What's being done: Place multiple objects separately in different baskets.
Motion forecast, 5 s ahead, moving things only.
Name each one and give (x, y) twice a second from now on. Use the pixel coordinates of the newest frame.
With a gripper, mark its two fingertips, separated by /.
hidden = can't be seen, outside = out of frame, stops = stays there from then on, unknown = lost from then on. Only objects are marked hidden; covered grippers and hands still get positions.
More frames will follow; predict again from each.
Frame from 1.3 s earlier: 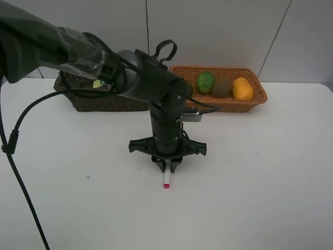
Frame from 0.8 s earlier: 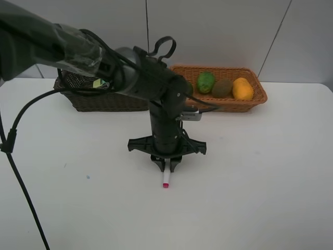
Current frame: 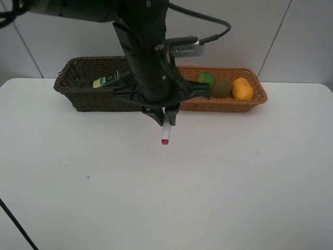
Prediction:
white marker with red ends: (168, 121) (127, 84) (103, 61) (87, 42) (98, 61) (103, 63) (102, 66) (97, 77) (92, 88) (91, 93) (91, 93)
black robot gripper: (161, 126)/(173, 125) (121, 88)/(134, 88) (96, 68)/(108, 68) (81, 54)/(92, 54) (94, 68)/(102, 68) (99, 71)/(107, 71) (97, 73)/(106, 73) (87, 73)/(107, 72) (76, 72)/(109, 71) (64, 59)/(99, 59) (9, 50)/(58, 50)

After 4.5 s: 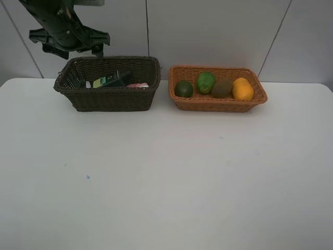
black robot gripper: (67, 59)/(101, 59) (12, 50)/(59, 50) outside outside outside outside outside outside outside outside outside

